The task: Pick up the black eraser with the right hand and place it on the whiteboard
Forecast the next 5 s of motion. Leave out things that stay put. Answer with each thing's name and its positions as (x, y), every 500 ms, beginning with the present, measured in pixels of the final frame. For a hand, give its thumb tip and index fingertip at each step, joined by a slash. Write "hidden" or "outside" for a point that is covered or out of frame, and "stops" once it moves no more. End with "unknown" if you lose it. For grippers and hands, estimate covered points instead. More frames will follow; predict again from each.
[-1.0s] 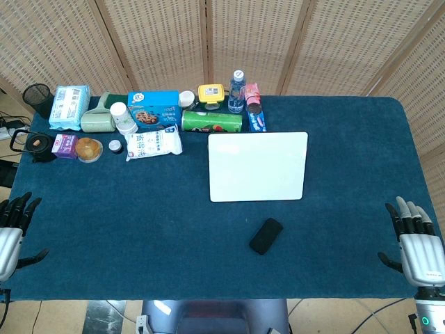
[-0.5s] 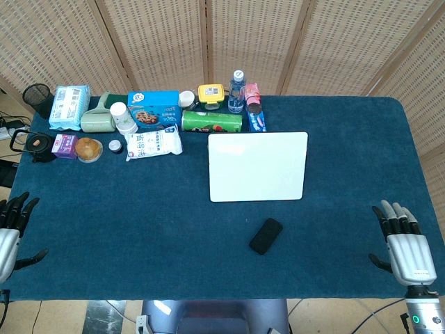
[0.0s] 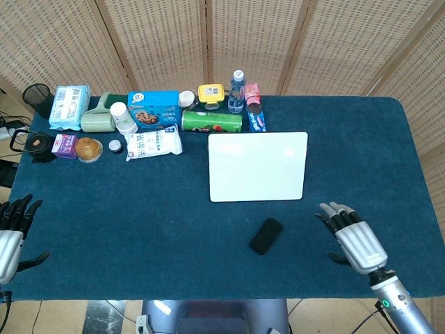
black eraser: (266, 236) (266, 236) (266, 236) (266, 236) (269, 239) (268, 228) (269, 194) (267, 171) (273, 161) (275, 157) (273, 153)
right robot hand: (330, 255)/(316, 214) (293, 253)/(270, 220) (276, 255)/(250, 227) (271, 250)/(250, 228) (273, 249)/(255, 228) (272, 239)/(255, 216) (271, 205)/(262, 182) (267, 183)/(261, 157) (269, 173)/(268, 145) (270, 169)/(271, 141) (268, 166)/(270, 134)

